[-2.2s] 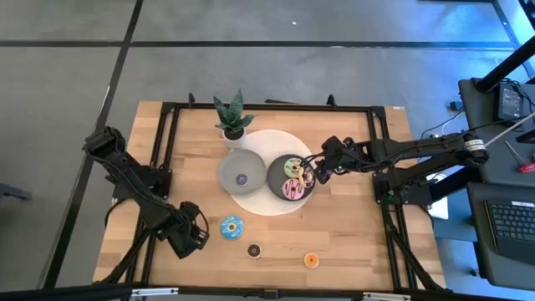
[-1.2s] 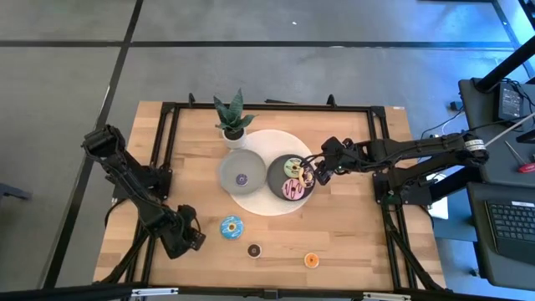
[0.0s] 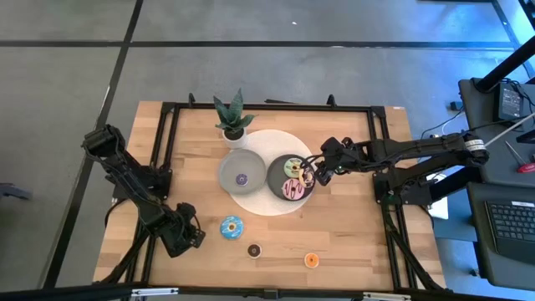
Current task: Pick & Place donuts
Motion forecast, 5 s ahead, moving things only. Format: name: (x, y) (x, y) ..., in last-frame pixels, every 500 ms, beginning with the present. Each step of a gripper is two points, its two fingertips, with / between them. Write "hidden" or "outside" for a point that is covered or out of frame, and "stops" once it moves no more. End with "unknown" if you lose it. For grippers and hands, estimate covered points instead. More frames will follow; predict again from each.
robot's left gripper: (191, 233)/(194, 235) (199, 232)/(201, 233) (223, 195)/(224, 196) (237, 165)/(238, 166) (237, 165)/(238, 165) (237, 166)/(238, 167) (236, 165)/(239, 167) (243, 169)/(245, 173) (230, 211)/(233, 215) (226, 221)/(230, 224) (226, 223)/(230, 227)

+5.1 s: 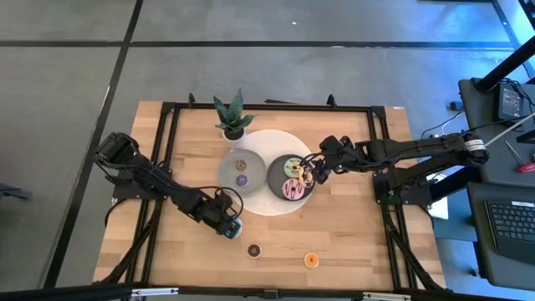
large blue frosted donut: (232, 227) (243, 220) (267, 189) (278, 173) (280, 176) stops
robot's left gripper: (226, 223)/(230, 226) (235, 224)/(235, 224) (266, 178)/(266, 178) (274, 170)/(274, 170) (274, 173)/(274, 173) (275, 171)/(276, 172) (275, 168)/(278, 172) (271, 173)/(274, 178) (258, 216)/(258, 221) (253, 239)/(252, 245) (257, 245)/(257, 248)

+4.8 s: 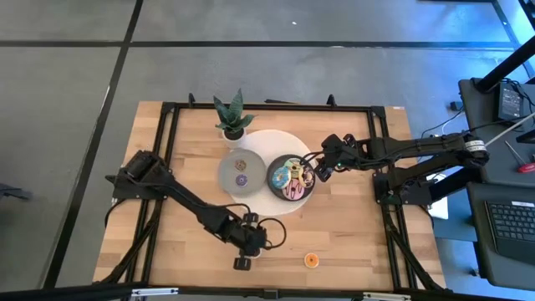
robot's left gripper: (260, 245)/(259, 250) (253, 245)/(252, 247) (251, 244)/(251, 244) (232, 192)/(232, 192) (229, 171)/(229, 171) (229, 171)/(229, 171) (230, 172)/(230, 172) (230, 167)/(232, 170) (234, 164)/(238, 169) (252, 167)/(255, 172) (252, 172)/(255, 176)
robot's right gripper: (317, 160)/(325, 152) (317, 160)/(325, 152) (317, 160)/(325, 152) (316, 161)/(324, 153) (315, 160)/(324, 153) (315, 160)/(323, 153) (315, 160)/(323, 153) (315, 160)/(323, 153) (307, 183)/(311, 173) (312, 237)/(312, 224) (313, 260)/(312, 248)

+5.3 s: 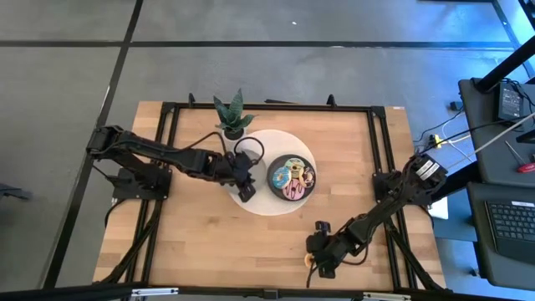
small orange donut: (311, 260) (304, 242) (293, 220) (263, 182) (251, 168) (251, 169) stops
robot's left gripper: (251, 176)/(254, 180) (249, 178)/(252, 183) (232, 163)/(236, 168) (228, 156)/(231, 160) (226, 155)/(230, 160) (225, 155)/(229, 160) (225, 155)/(228, 160) (225, 155)/(229, 160) (225, 155)/(228, 160) (221, 150)/(224, 155) (224, 160)/(224, 166)
robot's right gripper: (312, 260)/(311, 249) (312, 256)/(312, 254) (286, 204)/(286, 202) (255, 164)/(255, 162) (250, 164)/(251, 163) (252, 167)/(253, 165) (253, 169)/(254, 168) (253, 173)/(254, 170) (251, 169)/(254, 162) (260, 168)/(262, 161) (299, 172)/(298, 164)

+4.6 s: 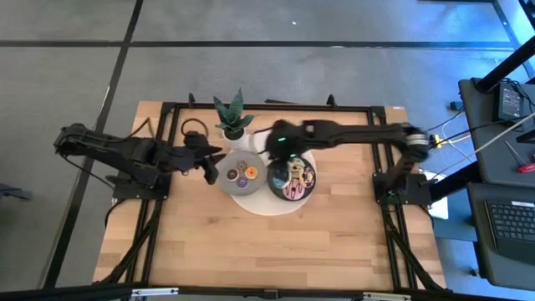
robot's left gripper: (222, 149)/(225, 154) (218, 151)/(218, 157) (215, 153)/(216, 158) (208, 145)/(209, 150) stops
robot's right gripper: (266, 169)/(268, 162) (311, 173)/(310, 165) (334, 175)/(331, 168) (341, 175)/(337, 168) (341, 173)/(338, 165) (342, 172)/(340, 164) (343, 171)/(340, 163) (344, 170)/(343, 162) (339, 172)/(338, 164) (335, 176)/(334, 169) (335, 176)/(334, 169)

